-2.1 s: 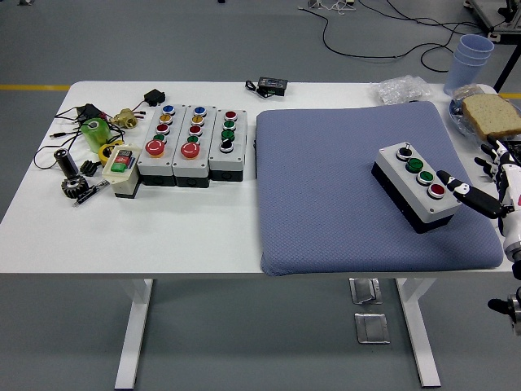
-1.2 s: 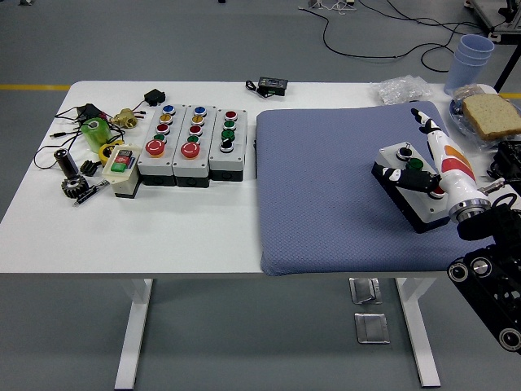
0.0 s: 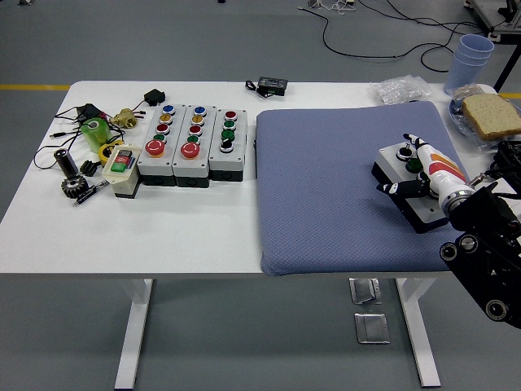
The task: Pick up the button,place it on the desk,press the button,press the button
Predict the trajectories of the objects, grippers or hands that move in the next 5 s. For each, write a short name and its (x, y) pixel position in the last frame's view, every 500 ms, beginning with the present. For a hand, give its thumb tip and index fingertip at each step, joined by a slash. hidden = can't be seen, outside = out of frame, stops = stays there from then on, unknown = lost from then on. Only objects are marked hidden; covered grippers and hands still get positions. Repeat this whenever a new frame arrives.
grey four-button control box: (416, 187) (416, 187) (416, 188) (418, 190) (420, 193) (420, 166) (360, 175) (315, 207) (321, 204) (332, 196) (338, 204)
white and black robot hand: (379, 187)/(405, 135) (395, 189)/(417, 139) (398, 195)/(414, 147) (402, 201)/(419, 155) (403, 204)/(422, 161) (407, 182)/(427, 133) (361, 200)/(353, 139) (332, 234)/(296, 176) (330, 231)/(295, 178) (340, 221)/(307, 171) (351, 226)/(313, 178)

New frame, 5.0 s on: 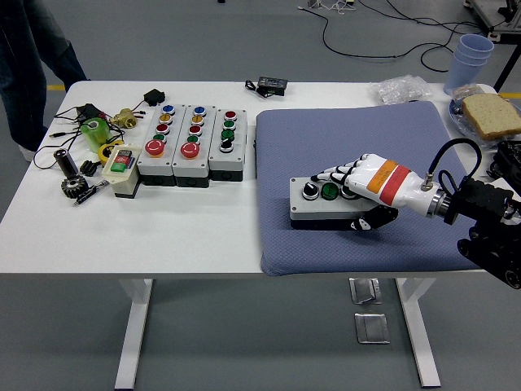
grey four-button control box: (338, 204) (341, 198) (348, 195) (353, 194) (353, 199) stops
white and black robot hand: (351, 226)/(313, 178) (353, 220)/(316, 174) (359, 218)/(322, 173) (363, 216)/(326, 170) (365, 219)/(326, 170) (368, 213)/(327, 163) (369, 199)/(345, 144) (376, 200)/(360, 166) (384, 192)/(370, 175) (392, 195)/(378, 180) (389, 202)/(379, 182)

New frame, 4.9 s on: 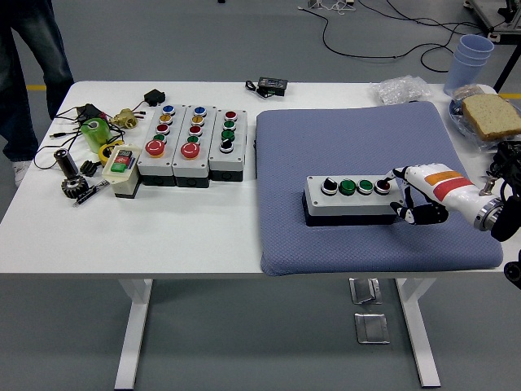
white and black robot hand: (392, 204)/(381, 184) (379, 192)/(370, 172) (374, 192)/(364, 175) (373, 201)/(363, 182) (375, 186)/(367, 165) (381, 168)/(381, 138) (452, 166)/(440, 129) (487, 157)/(472, 131) (497, 151)/(479, 125) (512, 142)/(496, 116) (519, 144)/(516, 116)

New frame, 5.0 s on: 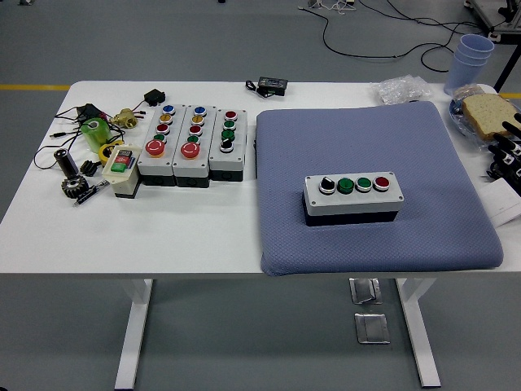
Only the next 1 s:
robot's right hand: (512, 121) (519, 129) outside

